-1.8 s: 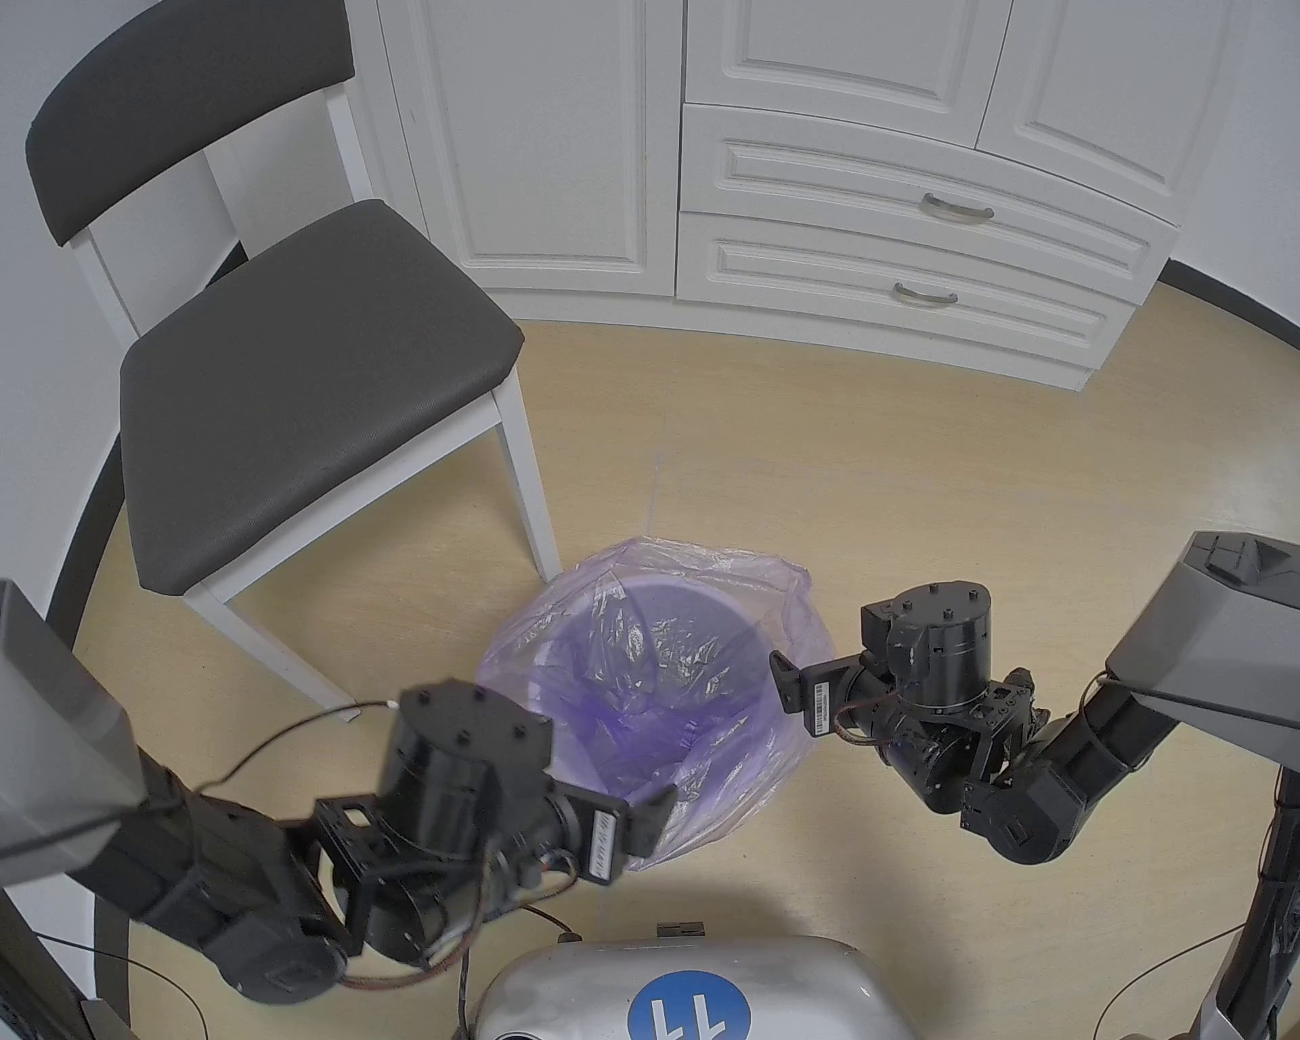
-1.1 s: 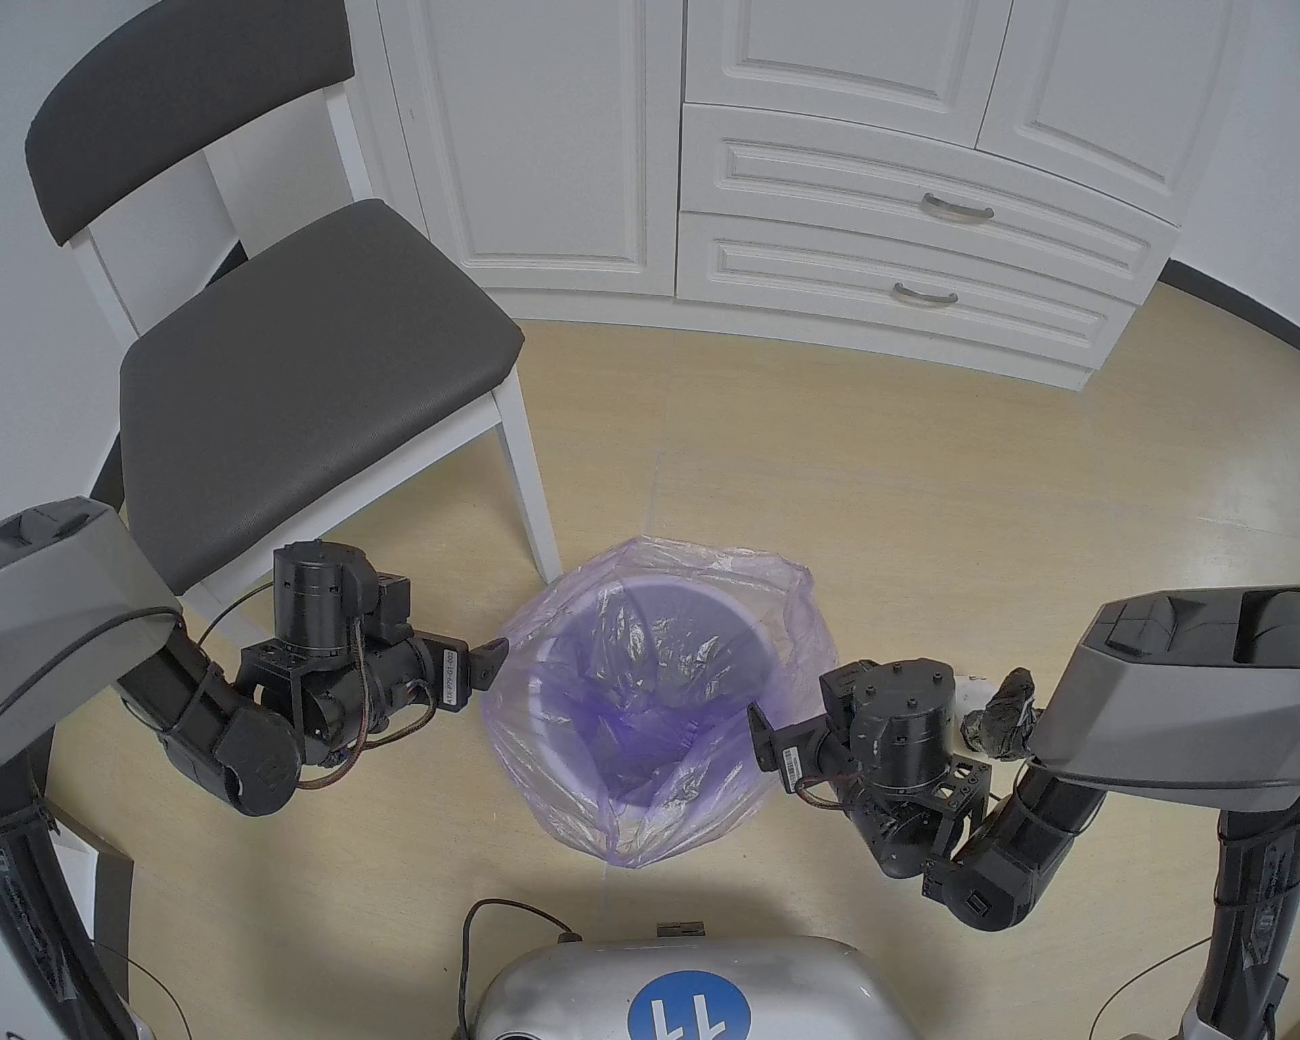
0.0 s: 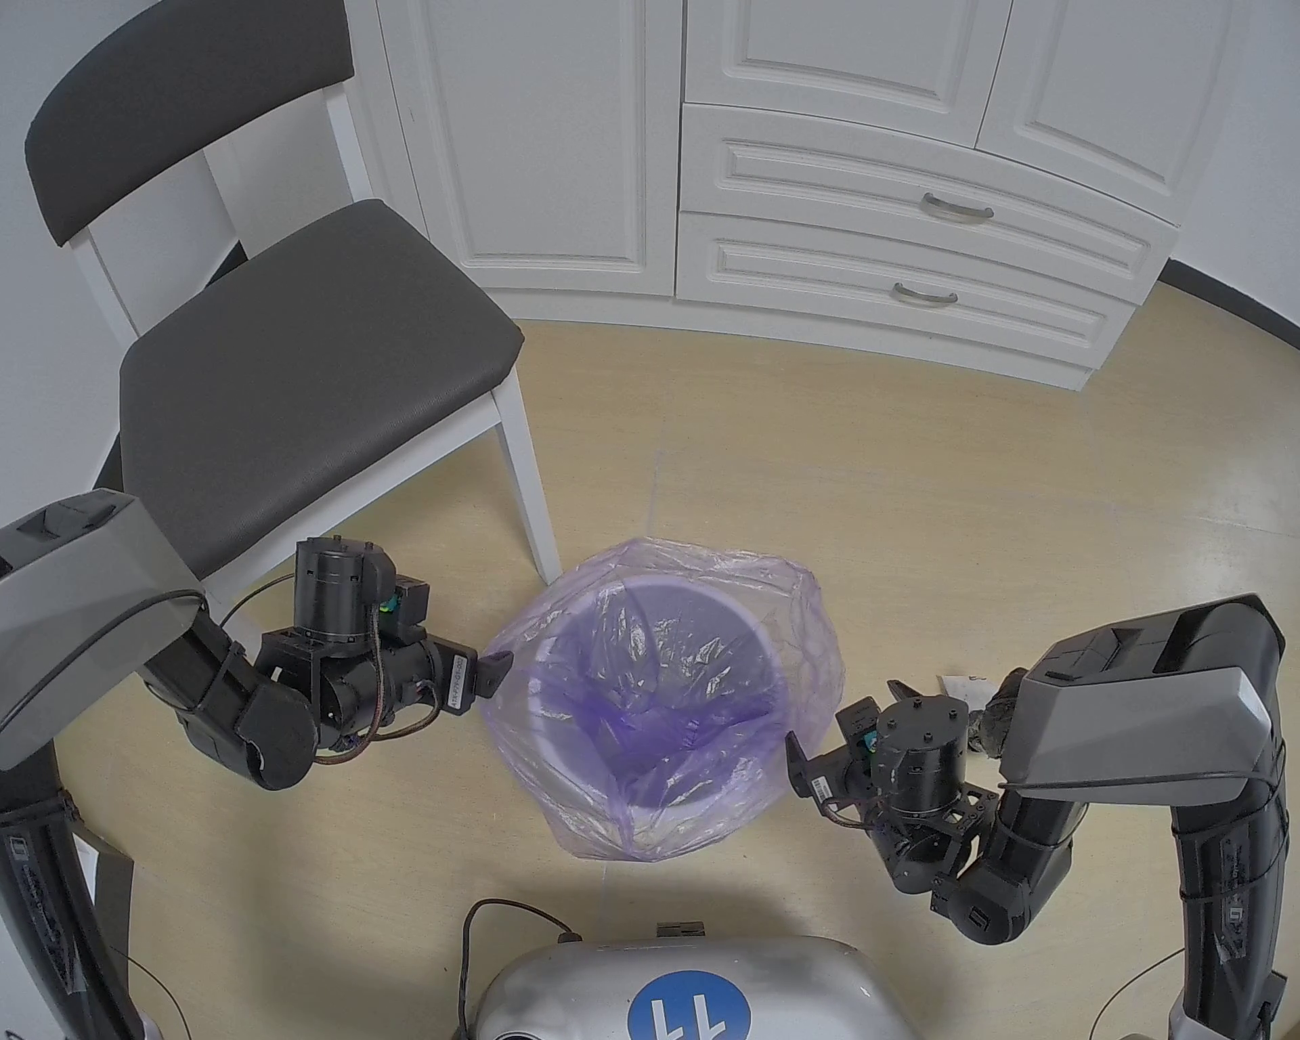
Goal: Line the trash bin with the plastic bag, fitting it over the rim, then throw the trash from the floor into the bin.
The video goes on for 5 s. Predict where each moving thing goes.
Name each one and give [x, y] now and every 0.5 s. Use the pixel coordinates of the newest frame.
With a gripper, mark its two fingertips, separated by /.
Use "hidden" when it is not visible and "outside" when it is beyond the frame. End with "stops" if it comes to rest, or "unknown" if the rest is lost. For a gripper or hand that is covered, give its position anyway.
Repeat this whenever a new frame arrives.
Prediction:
purple plastic bag: [662, 699] [659, 709] [656, 719] [660, 697] [658, 674] [656, 667] [658, 673] [658, 674] [658, 686] [658, 701] [658, 713]
robot's left gripper: [413, 626]/[505, 656] [389, 662]/[475, 702] [398, 686]/[481, 728] [402, 670]/[486, 696] [406, 635]/[495, 657] [429, 618]/[520, 635] [434, 623]/[524, 640] [435, 616]/[526, 630] [439, 609]/[526, 614] [446, 613]/[530, 612] [442, 649]/[525, 652]
robot's right gripper: [795, 735]/[890, 687] [819, 746]/[908, 699] [814, 754]/[899, 711] [810, 726]/[894, 693] [811, 686]/[901, 656] [799, 646]/[891, 625] [823, 678]/[912, 643] [786, 633]/[877, 627] [787, 592]/[871, 607] [783, 594]/[860, 618] [790, 628]/[864, 651]

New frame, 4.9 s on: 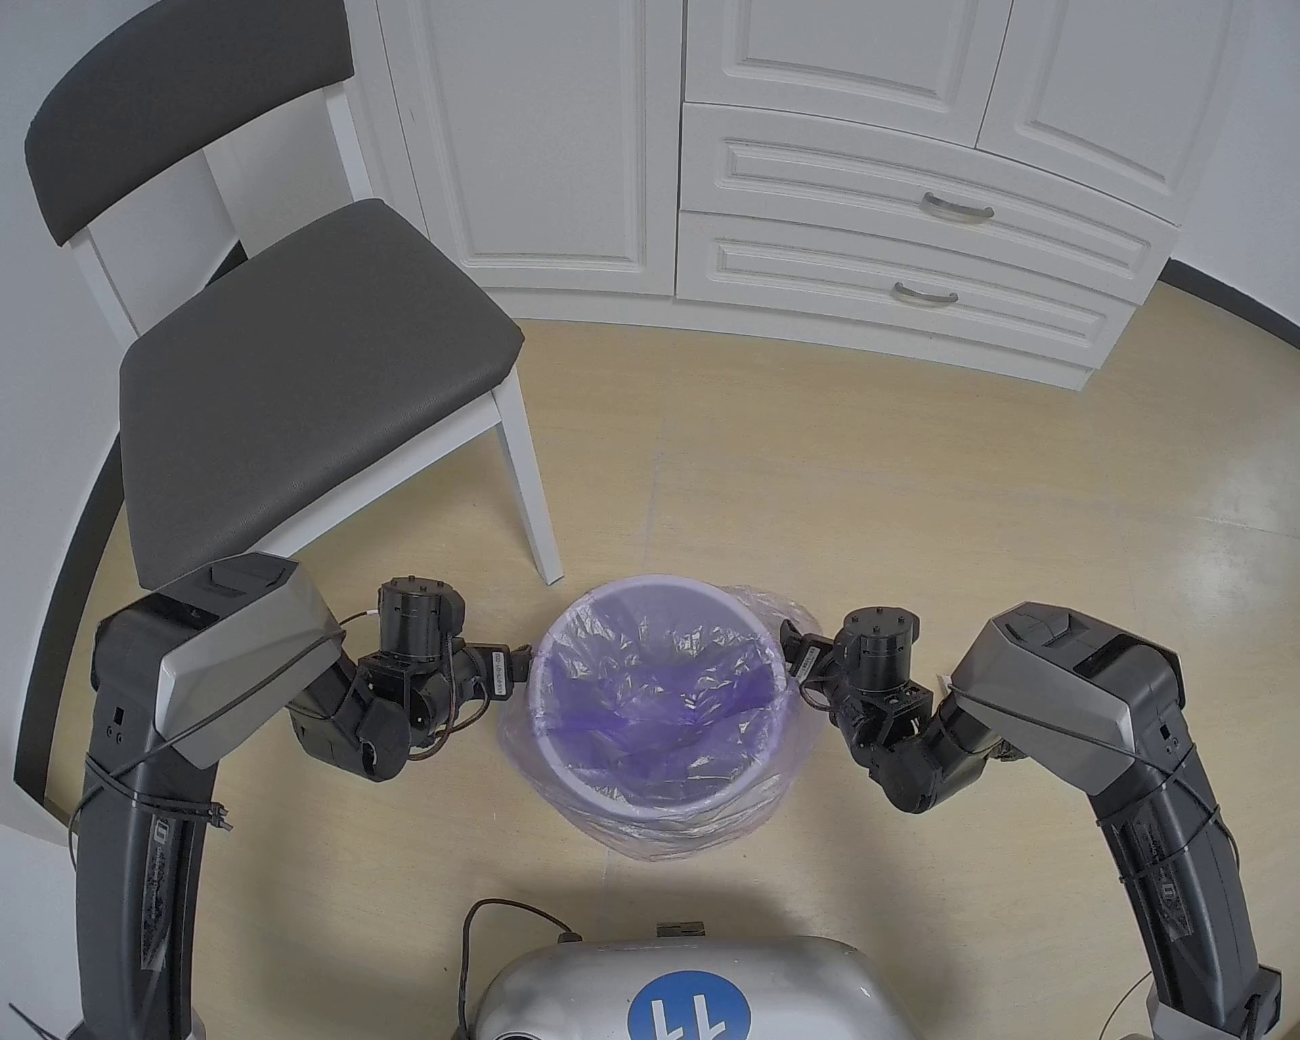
robot's left gripper: [442, 647]/[525, 651] [442, 648]/[525, 650] [426, 628]/[510, 630] [449, 612]/[546, 634] [522, 617]/[611, 674] [573, 596]/[651, 656] [581, 554]/[664, 603] [552, 582]/[638, 634] [603, 643]/[697, 704] [617, 664]/[715, 706] [597, 669]/[694, 699]
robot's right gripper: [789, 626]/[864, 648] [789, 642]/[863, 664] [799, 624]/[879, 640] [815, 623]/[912, 614] [881, 570]/[987, 537] [933, 547]/[1038, 514] [934, 547]/[1038, 514] [934, 553]/[1037, 519] [923, 573]/[1026, 536] [924, 581]/[1025, 544] [936, 583]/[1034, 546]

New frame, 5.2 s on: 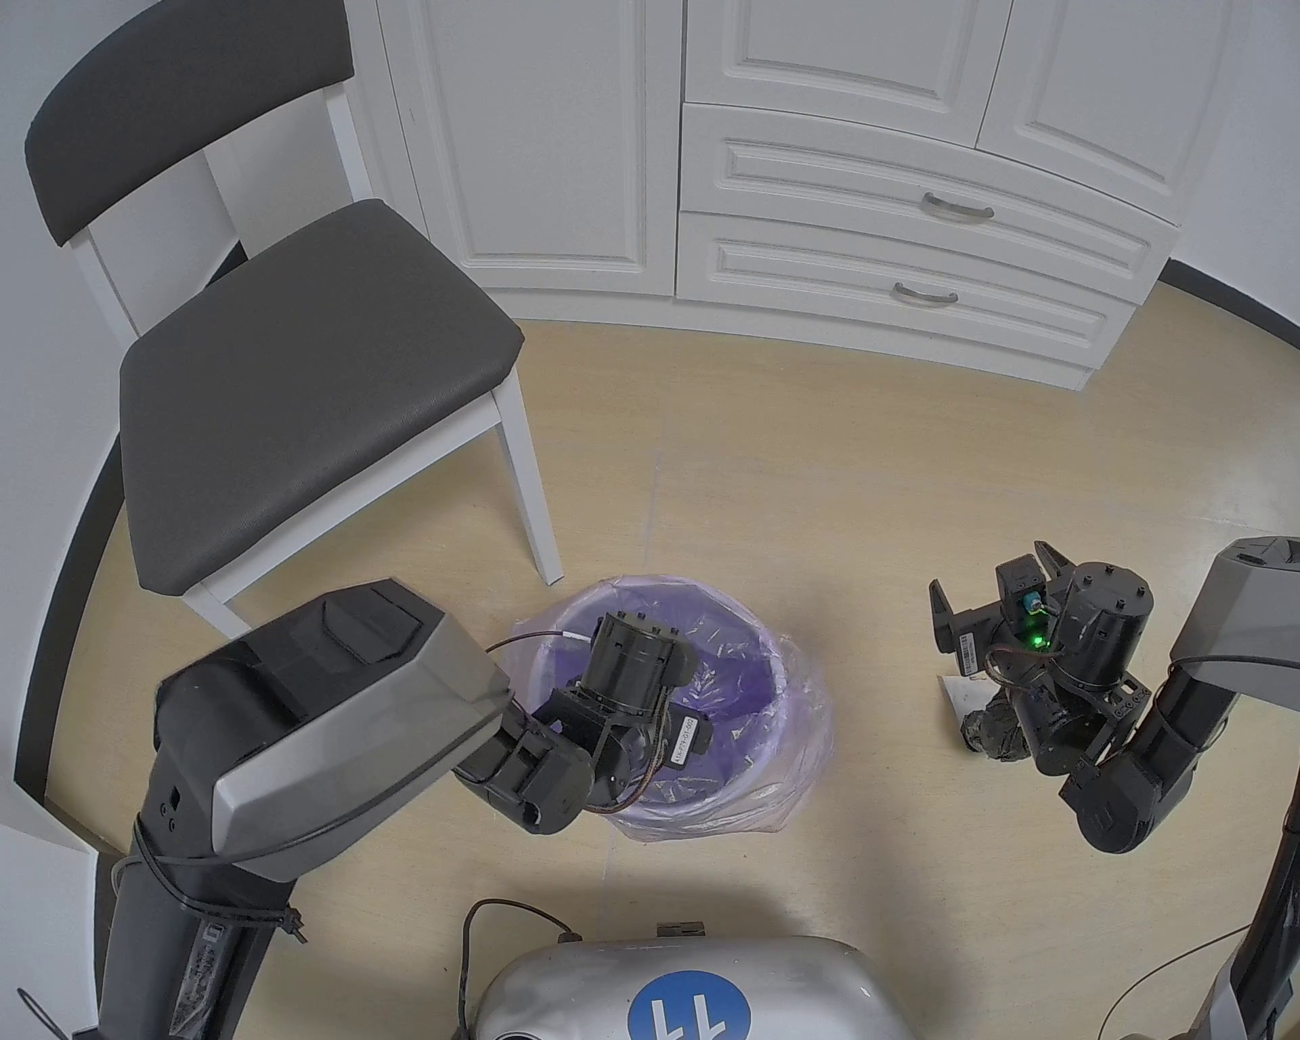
robot's left gripper: [604, 686]/[697, 716] [607, 731]/[700, 768] [581, 682]/[682, 711] [481, 689]/[590, 713] [407, 735]/[506, 754] [417, 714]/[502, 727] [436, 691]/[516, 701] [415, 696]/[495, 711] [419, 648]/[503, 658] [451, 685]/[532, 693] [468, 682]/[550, 681]
robot's right gripper: [939, 585]/[1036, 549] [945, 586]/[1041, 549] [937, 595]/[1033, 556] [891, 603]/[984, 577] [841, 655]/[932, 642] [826, 625]/[913, 627] [789, 647]/[870, 660] [772, 682]/[851, 692] stops

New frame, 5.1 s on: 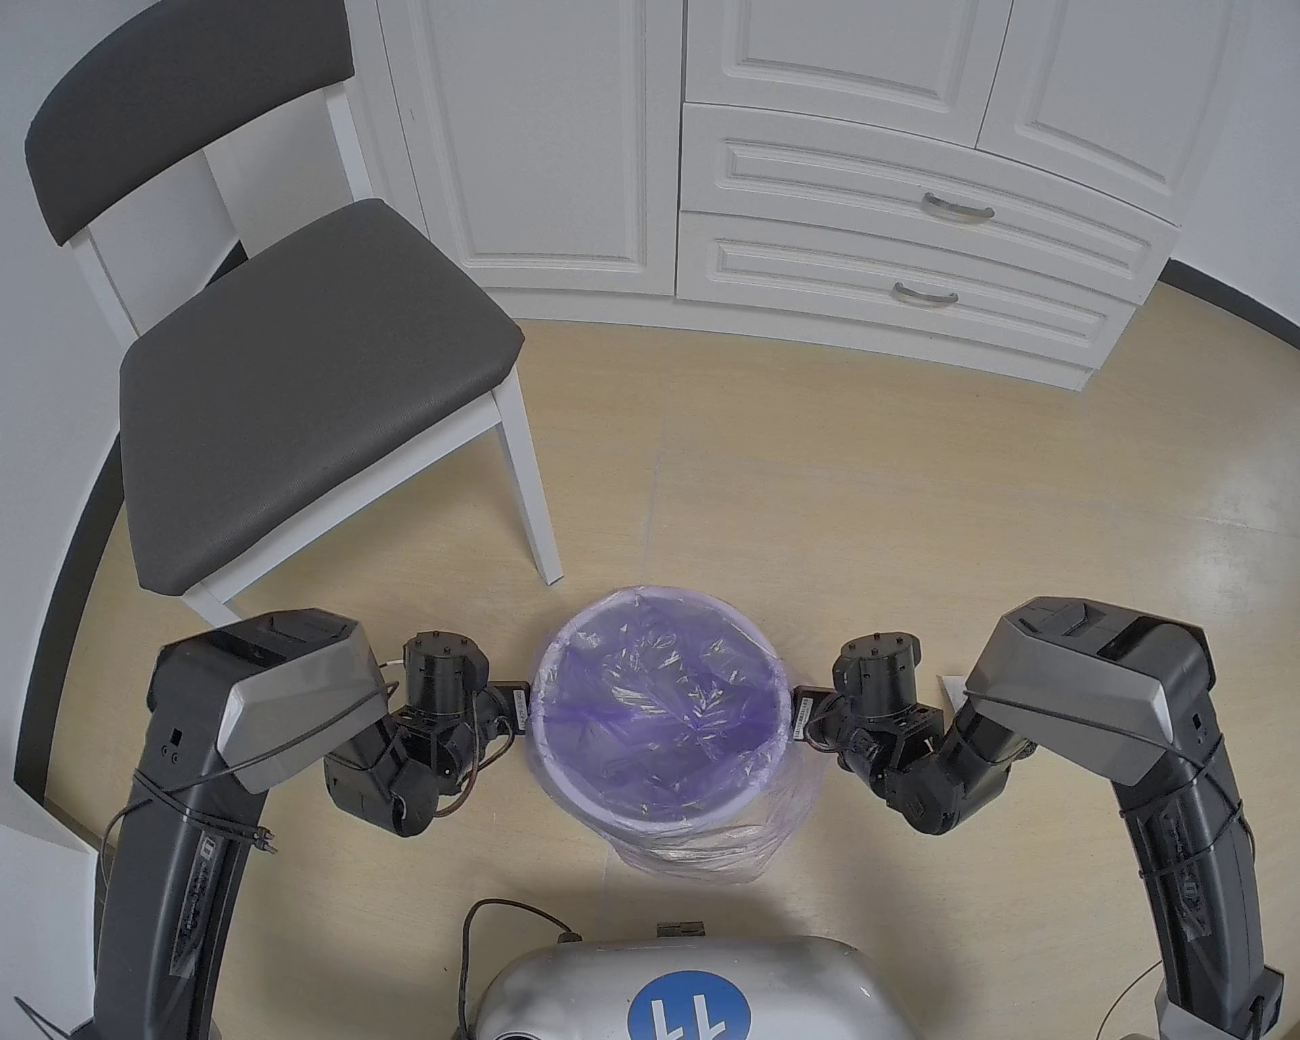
robot's left gripper: [464, 679]/[545, 678] [417, 670]/[501, 681] [380, 664]/[469, 681] [365, 644]/[460, 664] [357, 632]/[454, 653] [356, 625]/[453, 645] [356, 613]/[454, 639] [355, 616]/[453, 642] [356, 621]/[454, 647] [353, 642]/[453, 675] [384, 693]/[477, 726]
robot's right gripper: [777, 686]/[857, 693] [808, 677]/[894, 666] [823, 648]/[828, 646] [661, 700]/[666, 697] [638, 734]/[643, 732] [654, 756]/[658, 754] [653, 750]/[658, 747] [667, 745]/[671, 743] [641, 742]/[646, 740] [686, 725]/[691, 722] [796, 641]/[803, 639]

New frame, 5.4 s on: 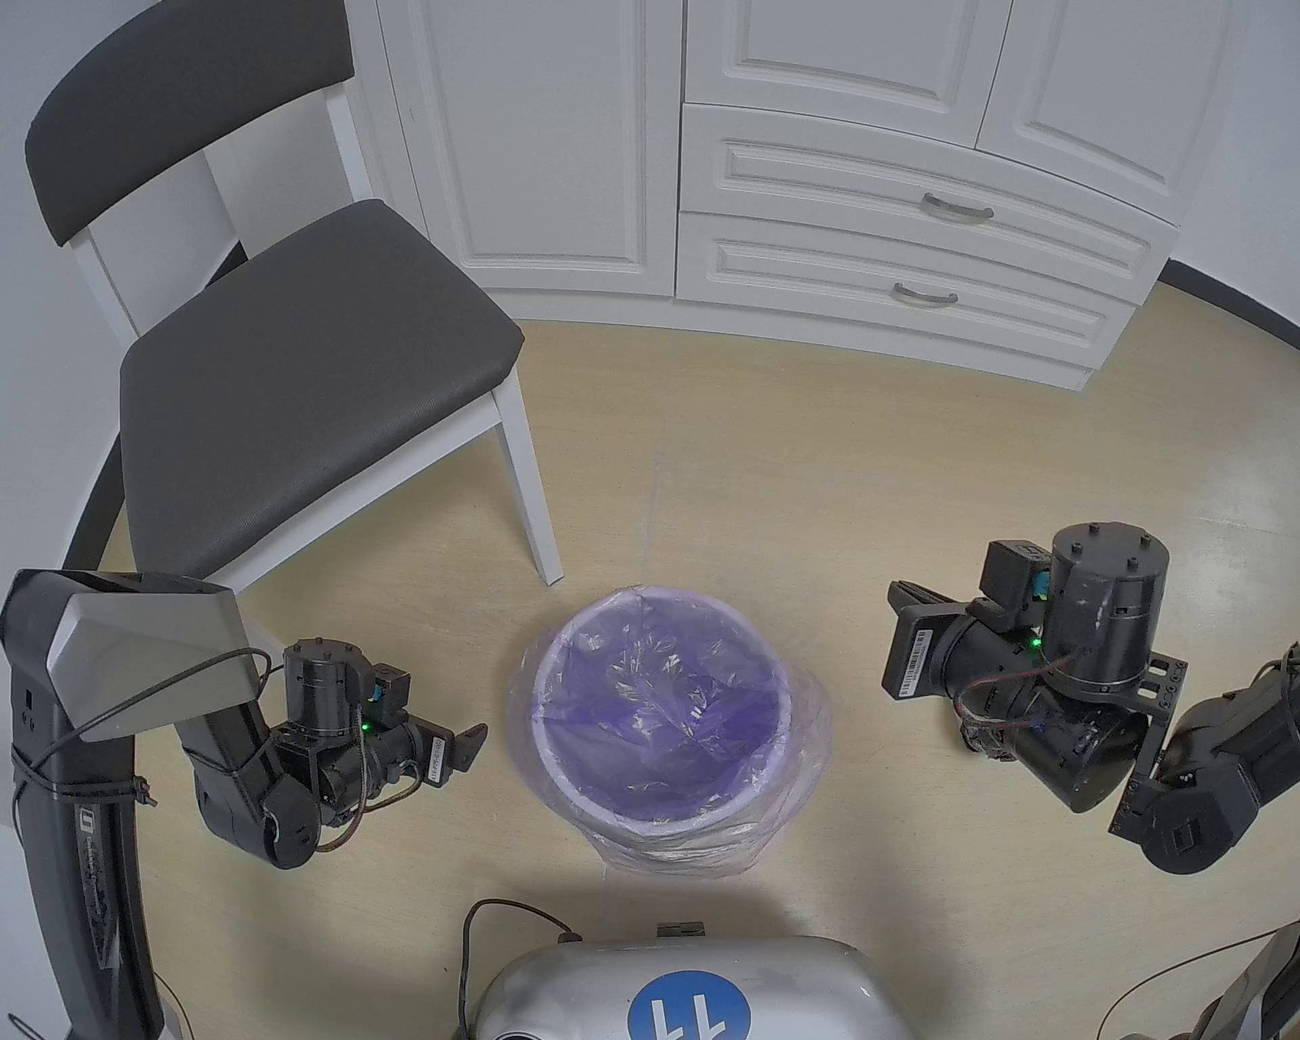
robot's left gripper: [396, 695]/[481, 728] [376, 692]/[456, 726] [391, 681]/[470, 713] [447, 672]/[523, 706] [463, 669]/[539, 701] [414, 704]/[495, 737] [322, 713]/[414, 748] [263, 658]/[364, 692] [268, 635]/[374, 673] [232, 604]/[339, 635] [188, 572]/[289, 601]
robot's right gripper: [894, 592]/[900, 591] [918, 579]/[984, 577] [930, 548]/[1034, 546] [939, 541]/[1043, 540] [946, 544]/[1048, 543] [962, 542]/[1065, 536] [1022, 535]/[1126, 512] [1093, 604]/[1187, 564] [1025, 678]/[1105, 656] [981, 709]/[1047, 717] [999, 710]/[1025, 716]

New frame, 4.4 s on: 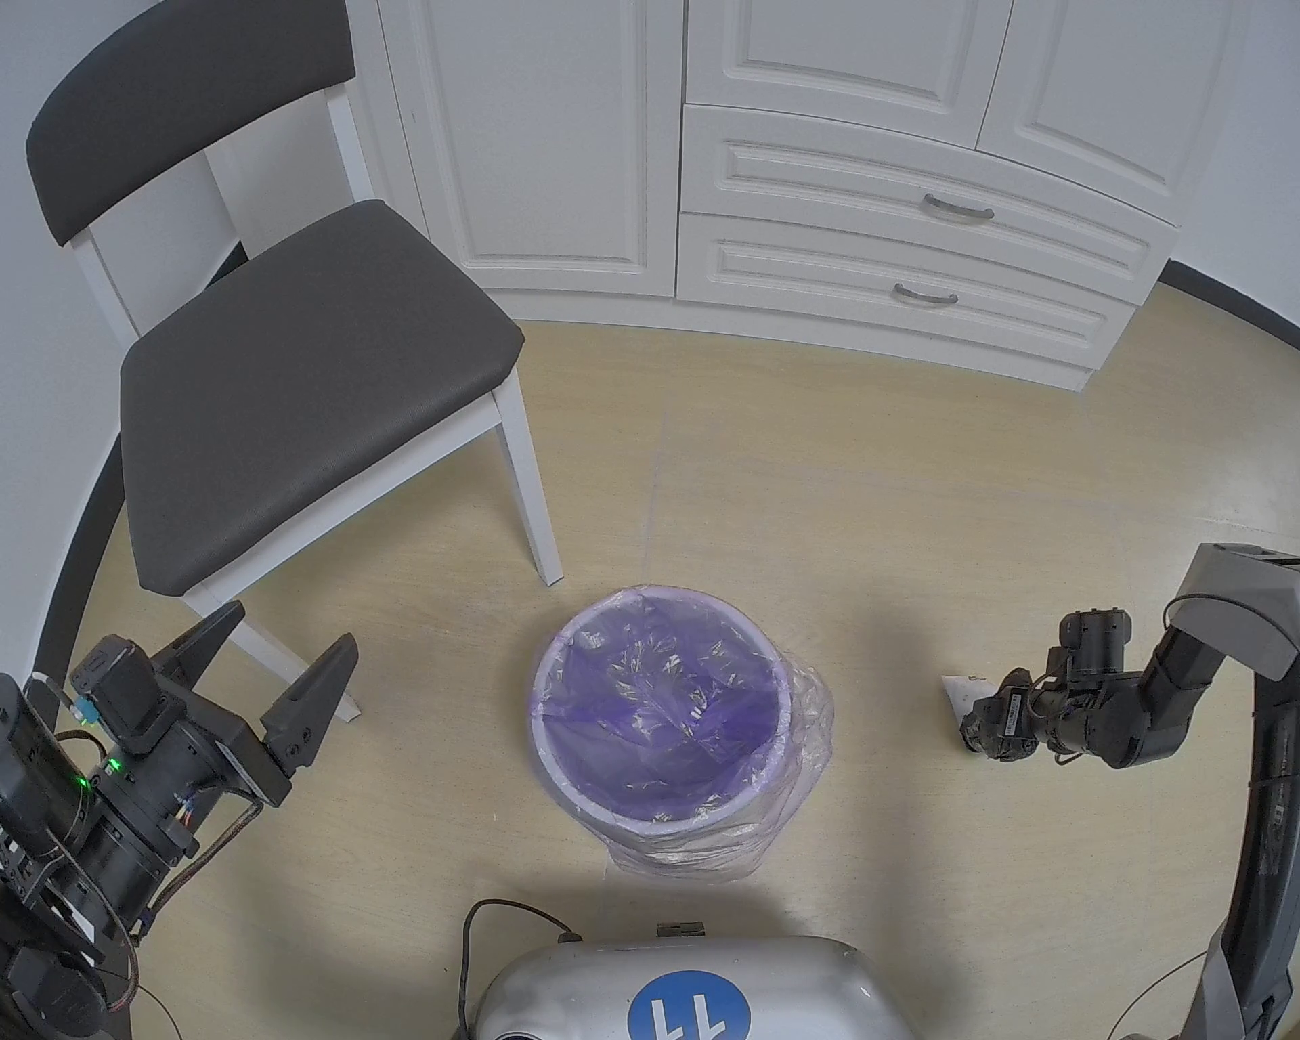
purple plastic bag: [674, 729] [674, 729] [674, 729] [674, 729] [674, 729] [674, 729] [674, 729] [676, 729] [676, 729] [678, 733] [680, 756]
round white trash bin: [660, 713] [660, 713] [660, 713] [660, 713] [660, 713] [660, 713] [660, 713] [660, 713] [660, 713] [660, 713] [676, 745]
crumpled black trash with white paper: [995, 715] [995, 715] [993, 693] [908, 622] [717, 638] [656, 687] [678, 729] [687, 743] [699, 737] [707, 739] [697, 788]
robot's left gripper: [241, 612]/[348, 643] [192, 574]/[294, 604] [177, 564]/[276, 593] [165, 554]/[269, 592] [165, 552]/[272, 598] [168, 552]/[282, 607] [173, 556]/[288, 610] stops
robot's right gripper: [982, 707]/[1050, 712] [988, 708]/[1037, 717] [1012, 686]/[1015, 686] [932, 609]/[937, 609] [746, 613]/[753, 617] [681, 666]/[687, 671] [696, 708]/[701, 711] [701, 724]/[706, 727] [714, 716]/[719, 719] [725, 711]/[731, 713] [706, 767]/[712, 769]

